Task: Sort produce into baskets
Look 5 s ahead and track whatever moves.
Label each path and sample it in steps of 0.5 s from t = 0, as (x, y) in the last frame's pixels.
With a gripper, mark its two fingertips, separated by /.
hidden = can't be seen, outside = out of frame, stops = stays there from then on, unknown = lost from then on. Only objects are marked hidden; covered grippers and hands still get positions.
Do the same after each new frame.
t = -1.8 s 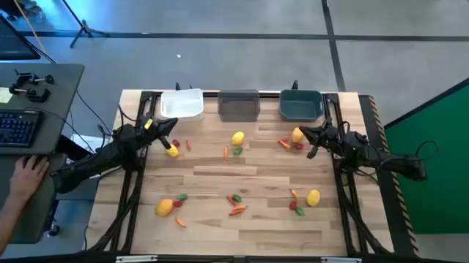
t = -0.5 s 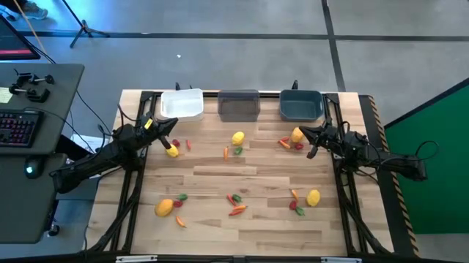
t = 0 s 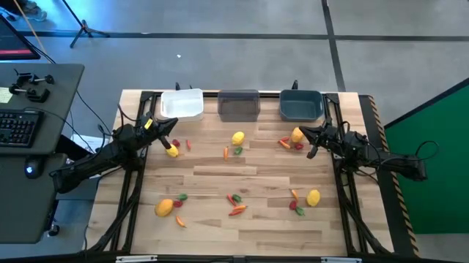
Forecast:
robot's left gripper: (178, 119)/(178, 119) (177, 119)/(177, 119) (173, 114)/(173, 114) (183, 122)/(183, 122) (197, 128)/(198, 129) (192, 137)/(197, 137) (189, 147)/(195, 146) (184, 148)/(190, 148) (195, 145)/(196, 145) (219, 121)/(219, 121) (235, 108)/(235, 109)

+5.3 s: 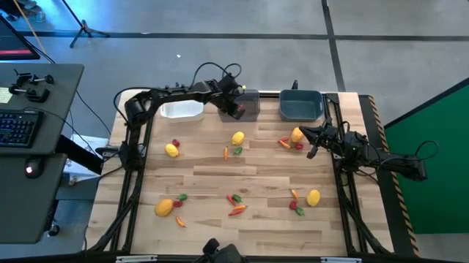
orange chili pepper: (226, 153) (226, 153) (226, 153) (226, 153) hidden hidden hidden hidden hidden hidden (248, 115)
robot's left gripper: (236, 113)/(237, 114) (236, 110)/(240, 113) (231, 138)/(235, 140) (223, 152)/(224, 152) (219, 153)/(222, 154) (222, 152)/(226, 153) (225, 150)/(226, 150) (226, 114)/(226, 114) (235, 102)/(235, 102) (235, 103)/(239, 105) (242, 109)/(243, 110)
robot's right gripper: (299, 127)/(299, 127) (299, 127)/(299, 127) (300, 126)/(300, 126) (303, 122)/(303, 122) (300, 121)/(300, 121) (297, 123)/(297, 123) (297, 123)/(297, 123) (297, 124)/(297, 124) (295, 126)/(295, 125) (295, 127)/(295, 127) (291, 139)/(293, 136)

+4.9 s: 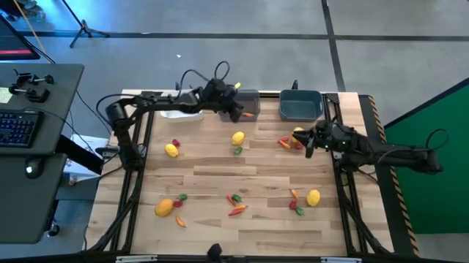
orange chili pepper: (295, 194) (295, 194) (295, 194) hidden hidden hidden hidden hidden hidden hidden (245, 106)
short dark red pepper: (293, 205) (293, 205) (293, 205) (293, 205) (291, 206) (286, 209) stops
robot's left gripper: (243, 107)/(243, 107) (232, 127)/(232, 127) (221, 136)/(221, 136) stops
robot's right gripper: (292, 135)/(294, 133) (294, 159)/(297, 153) (295, 187)/(301, 182) (292, 201)/(299, 196) (292, 195)/(297, 191) (276, 190)/(276, 190) (248, 137)/(248, 137) (244, 99)/(244, 99) (240, 101)/(240, 101) (239, 106)/(244, 103) (259, 108)/(260, 108)

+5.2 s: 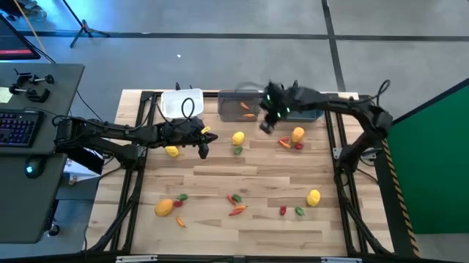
robot's left gripper: (217, 137)/(217, 137) (218, 140)/(218, 140) (217, 140)/(217, 140) (218, 142)/(218, 142) (218, 142)/(218, 142) (221, 137)/(221, 137) (219, 141)/(219, 141) (219, 145)/(219, 145) (220, 141)/(220, 141) (221, 129)/(221, 129) (221, 129)/(221, 129)
robot's right gripper: (267, 124)/(267, 124) (289, 146)/(290, 145) (287, 145)/(290, 141) (283, 143)/(287, 138) (286, 149)/(289, 144) (282, 148)/(285, 143) (282, 141)/(285, 136) (284, 148)/(287, 144) (274, 143)/(274, 142) (245, 110)/(245, 110) (247, 102)/(248, 102)

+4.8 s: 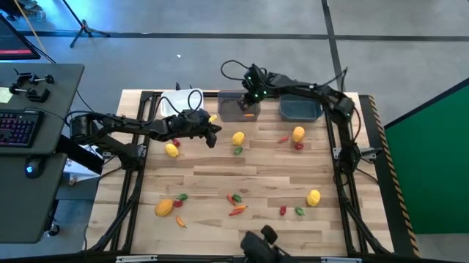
robot's left gripper: (221, 128)/(221, 128) (221, 129)/(221, 129) (222, 137)/(222, 137) (220, 148)/(220, 148) (202, 185)/(202, 185) (183, 215)/(183, 217) (182, 217)/(178, 224) (185, 220)/(181, 226) (186, 219)/(185, 220) (205, 182)/(205, 182) (228, 111)/(228, 111)
robot's right gripper: (245, 102)/(245, 102) (245, 102)/(250, 98) (245, 106)/(245, 106) (256, 128)/(256, 128) (273, 134)/(273, 134) (274, 135)/(274, 135) (274, 134)/(274, 134) (274, 134)/(274, 134) (274, 134)/(274, 134) (274, 134)/(274, 134) (275, 130)/(275, 130)

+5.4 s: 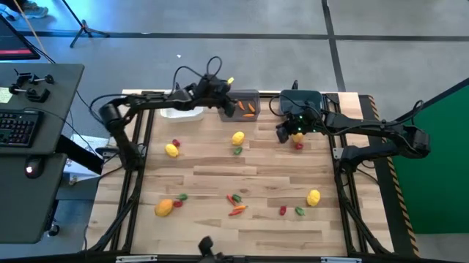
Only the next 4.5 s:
robot's left gripper: (236, 101)/(236, 101) (240, 101)/(240, 101) (239, 99)/(242, 102) (239, 104)/(240, 105) (223, 124)/(223, 124) (214, 129)/(214, 129) stops
robot's right gripper: (276, 127)/(276, 127) (276, 127)/(276, 127) (275, 129)/(275, 129) (273, 134)/(273, 134) (270, 153)/(270, 153) (263, 189)/(262, 182) (245, 218)/(242, 209) (239, 216)/(237, 210) (240, 215)/(239, 213) (245, 178)/(245, 178)

